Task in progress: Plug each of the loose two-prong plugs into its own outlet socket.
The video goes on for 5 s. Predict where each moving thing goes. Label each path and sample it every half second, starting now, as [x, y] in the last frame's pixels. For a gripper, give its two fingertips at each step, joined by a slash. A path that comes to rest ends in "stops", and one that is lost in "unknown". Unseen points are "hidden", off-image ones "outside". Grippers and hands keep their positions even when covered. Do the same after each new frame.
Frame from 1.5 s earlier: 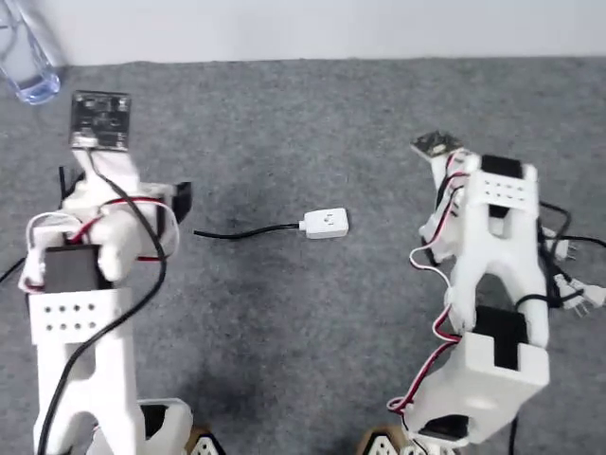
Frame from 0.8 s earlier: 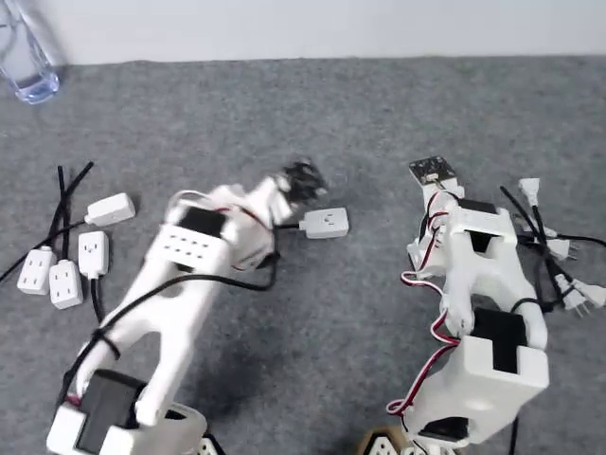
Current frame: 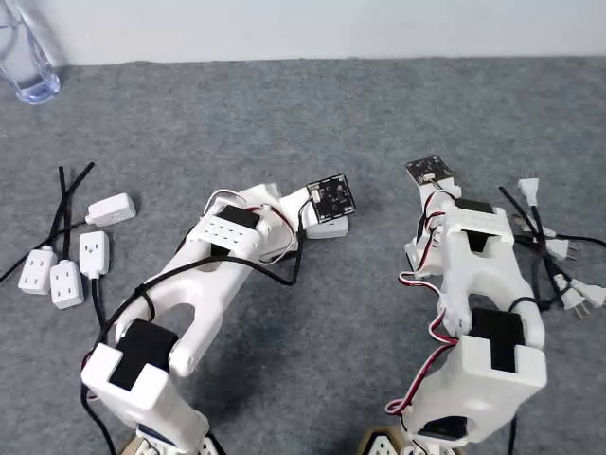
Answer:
white outlet socket with black cord: [320, 224] [321, 222] [322, 221] [308, 226] [286, 263] [278, 288] [277, 291] stops
left gripper: [276, 216]/[288, 250] [282, 217]/[290, 243] [288, 218]/[293, 236] [275, 224]/[279, 239] [258, 256]/[259, 272] [258, 278]/[258, 307] [266, 281]/[267, 332] [268, 282]/[269, 338] [266, 282]/[266, 330] [264, 282]/[263, 323] [267, 275]/[270, 310]

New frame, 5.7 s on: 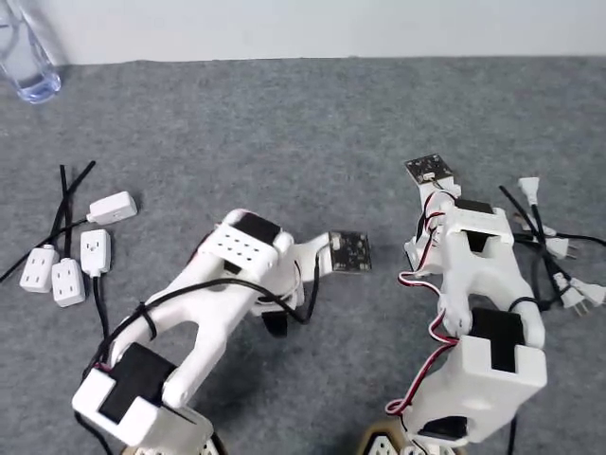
white outlet socket with black cord: [275, 295] [268, 297] [263, 299] [265, 291] [268, 281] [267, 274] [267, 268] [267, 266] [267, 266] [269, 266] [271, 273]
left gripper: [270, 282]/[277, 335] [268, 285]/[273, 329] [266, 286]/[271, 326] [263, 283]/[269, 326] [260, 268]/[268, 313] [256, 240]/[270, 279] [253, 212]/[271, 246] [256, 224]/[273, 261] [261, 247]/[277, 289] [266, 253]/[274, 287] [271, 261]/[270, 290]

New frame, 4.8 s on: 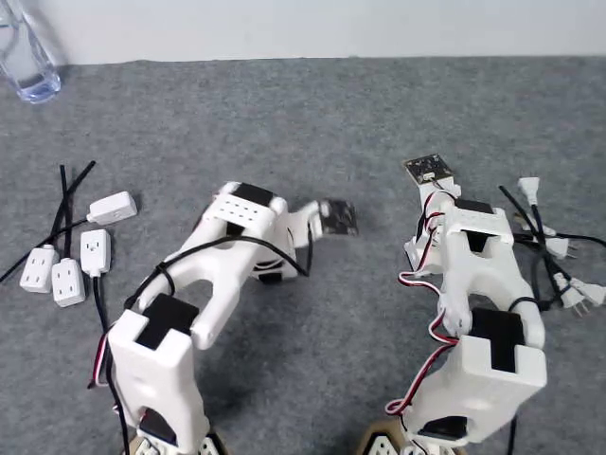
white outlet socket with black cord: [270, 266] [274, 283] [275, 280] stops
white two-prong plug with black cord: [566, 289] [566, 289] [566, 289] [566, 289] [566, 289] hidden hidden [566, 289] [560, 280] [554, 270] [538, 249]
left gripper: [268, 254]/[271, 282] [276, 272]/[269, 302] [287, 262]/[289, 292] [282, 244]/[299, 265] [208, 217]/[256, 203] [136, 274]/[176, 269] [153, 291]/[191, 289] [170, 308]/[206, 309] [170, 308]/[207, 309] [170, 308]/[207, 309] [174, 309]/[212, 311]
right gripper: [429, 269]/[454, 259] [429, 269]/[454, 259] [429, 269]/[454, 259] [429, 269]/[454, 259] [449, 270]/[475, 260] [531, 277]/[561, 267] [545, 287]/[572, 275] [559, 297]/[582, 282] [554, 286]/[572, 275] [549, 276]/[562, 268] [533, 257]/[546, 250]

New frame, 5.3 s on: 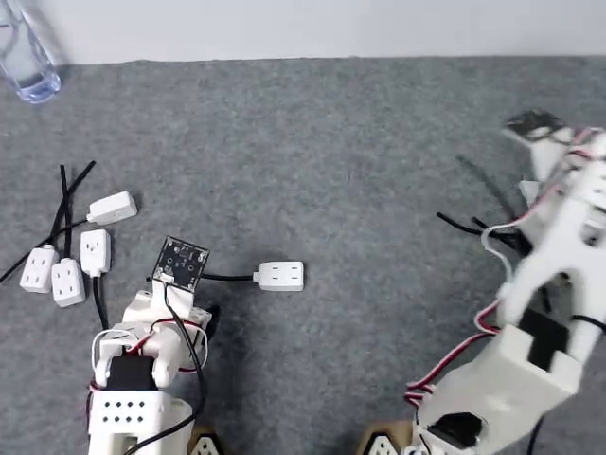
white two-prong plug with black cord: [528, 237] [473, 250] [417, 264] [398, 263] [401, 285] [401, 285] [401, 285] [401, 286] [401, 288] [403, 288] [408, 289]
right gripper: [523, 246]/[536, 239] [474, 254]/[486, 250] [425, 261]/[436, 261] [402, 253]/[420, 263] [400, 244]/[439, 259] [419, 240]/[456, 231] [427, 266]/[430, 236] [394, 286]/[418, 264] [398, 287]/[421, 270] [389, 291]/[411, 279] [402, 300]/[404, 283]

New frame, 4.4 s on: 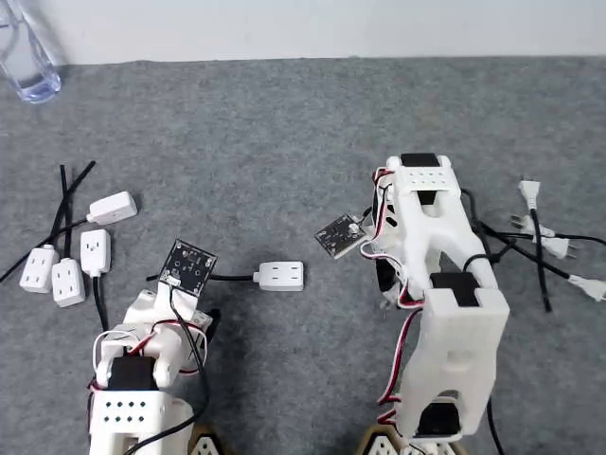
white two-prong plug with black cord: [401, 288] [407, 289] [408, 282] [392, 250] [392, 247] [393, 250] stops
right gripper: [386, 289]/[413, 279] [399, 299]/[405, 282] [403, 299]/[395, 278] [369, 257]/[376, 239] [366, 248]/[380, 235] [372, 255]/[380, 239] [378, 262]/[379, 242] [379, 264]/[377, 244] [379, 262]/[377, 242] [381, 260]/[379, 241] [383, 258]/[381, 239]

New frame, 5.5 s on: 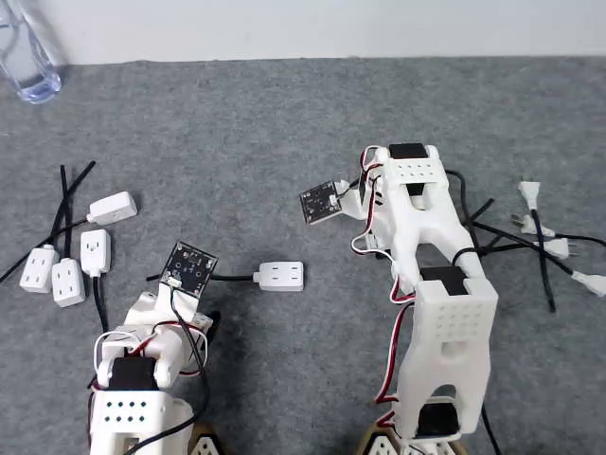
white two-prong plug with black cord: [395, 255] [397, 248] [399, 240] [401, 233] [397, 244] [387, 268] [374, 271] stops
right gripper: [383, 258]/[382, 239] [383, 252]/[383, 234] [389, 247]/[388, 228] [395, 241]/[394, 222] [394, 253]/[393, 234] [389, 278]/[388, 259] [376, 280]/[375, 261] [371, 286]/[370, 262] stops

